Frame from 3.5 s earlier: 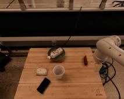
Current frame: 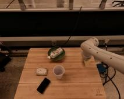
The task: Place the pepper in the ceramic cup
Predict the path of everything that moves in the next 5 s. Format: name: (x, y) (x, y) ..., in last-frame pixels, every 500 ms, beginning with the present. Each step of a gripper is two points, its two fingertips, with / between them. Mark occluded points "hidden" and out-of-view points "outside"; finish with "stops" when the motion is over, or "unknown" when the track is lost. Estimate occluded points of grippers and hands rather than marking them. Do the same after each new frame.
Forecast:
dark red pepper: (86, 60) (86, 60) (86, 60) (86, 60) (86, 60) (86, 60) (86, 61) (86, 61) (84, 61) (80, 61) (77, 61)
robot's right gripper: (86, 67)/(81, 55) (83, 67)/(78, 56) (83, 67)/(77, 56) (87, 64)/(78, 55) (90, 63)/(81, 55) (91, 63)/(81, 56) (91, 63)/(81, 57) (89, 63)/(82, 59) (86, 61)/(85, 61) (83, 61)/(83, 61) (78, 59)/(77, 59)

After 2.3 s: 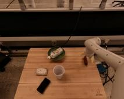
dark red pepper: (86, 60) (86, 60) (86, 61) (85, 61) (82, 61) (78, 61) (74, 61) (70, 63) (67, 66) (64, 67) (62, 69)
robot's right gripper: (91, 63)/(81, 56) (91, 63)/(81, 57) (91, 64)/(82, 58) (87, 62)/(84, 60) (85, 61)/(84, 61) (80, 60)/(79, 60) (74, 59)/(73, 58) (71, 61)/(70, 61) (68, 63)/(67, 62) (64, 64)/(63, 63) (63, 65)/(61, 64)

